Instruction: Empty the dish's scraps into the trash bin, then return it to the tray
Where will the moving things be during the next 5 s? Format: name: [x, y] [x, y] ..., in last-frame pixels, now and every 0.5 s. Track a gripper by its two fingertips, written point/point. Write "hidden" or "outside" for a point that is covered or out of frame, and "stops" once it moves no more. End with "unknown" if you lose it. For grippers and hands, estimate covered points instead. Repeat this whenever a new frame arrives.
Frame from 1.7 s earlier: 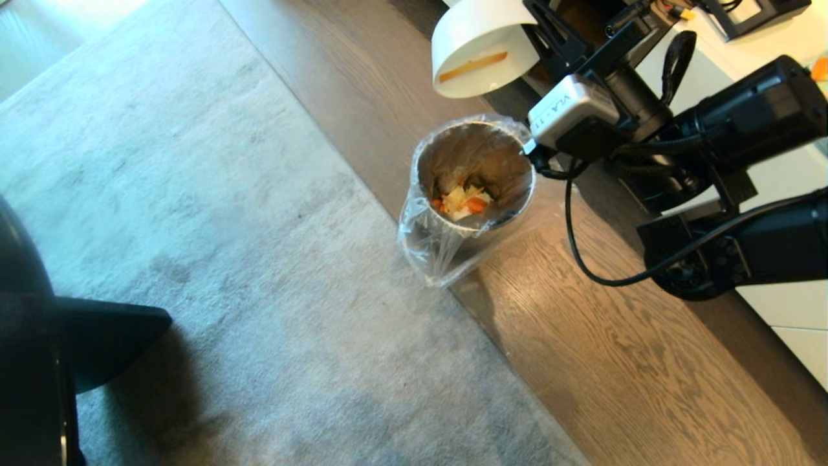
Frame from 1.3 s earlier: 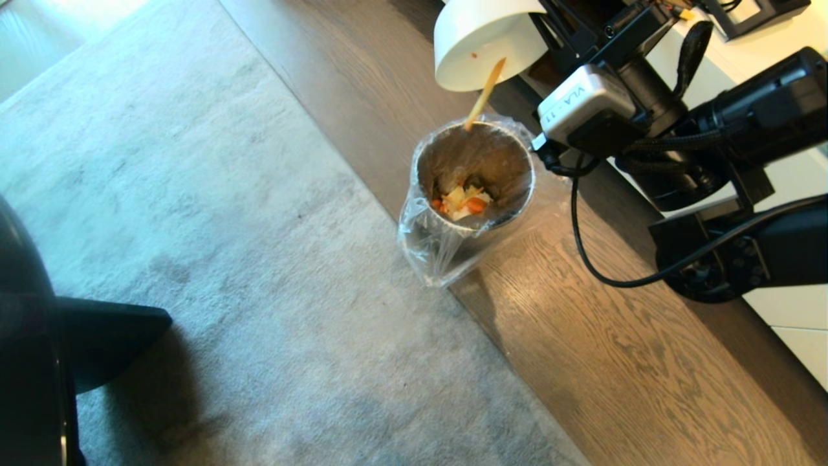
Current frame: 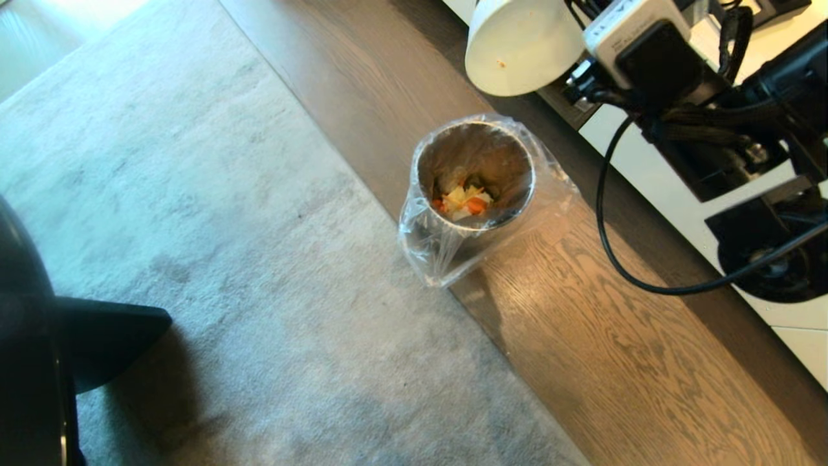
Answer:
white bowl: [524, 38] [551, 107] [562, 163] [582, 239] [667, 351] [726, 447] [766, 465] [786, 465] [793, 465] stops
robot's right gripper: outside [587, 65]/[589, 64] [592, 123]/[594, 121] [607, 209]/[608, 208] [704, 340]/[706, 340] [769, 448]/[771, 447] outside outside outside stops

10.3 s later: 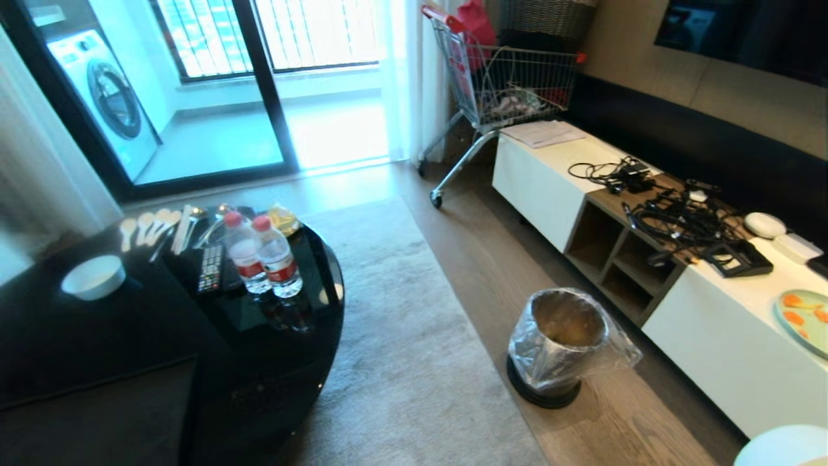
white bowl: [797, 465] [797, 465] [797, 465] [798, 465] [798, 465] [798, 465] [795, 463] [781, 456] [768, 448] [696, 403] [573, 369]
robot's right gripper: outside outside outside outside outside outside outside outside [826, 447]/[827, 446] [721, 366]/[722, 365] [594, 342]/[595, 341]

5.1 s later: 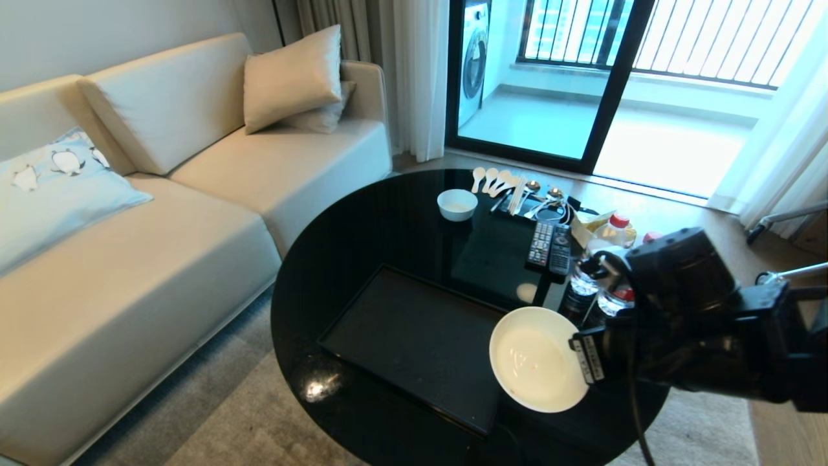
white bowl: [541, 360] [493, 364] [465, 355] [449, 346] [459, 325] [470, 328] stops
robot's right gripper: [571, 343]/[573, 343] [521, 363]/[523, 363] [489, 352]/[490, 352] [479, 355]/[481, 356] [486, 335]/[487, 336] [497, 339]/[498, 340] [493, 343]/[507, 351] [487, 332]/[523, 353] [500, 311]/[551, 335] [549, 325]/[587, 339] [650, 340]/[652, 341]

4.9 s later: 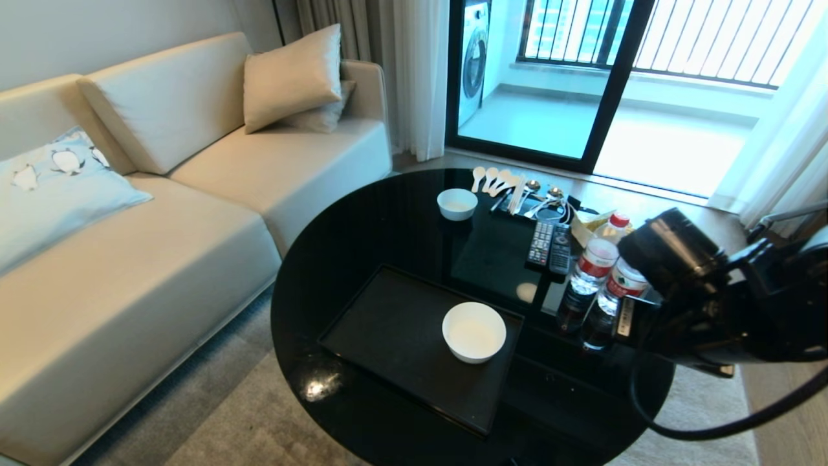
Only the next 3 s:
robot's right gripper: [635, 339]/[636, 339] [766, 383]/[768, 384] outside outside outside outside outside

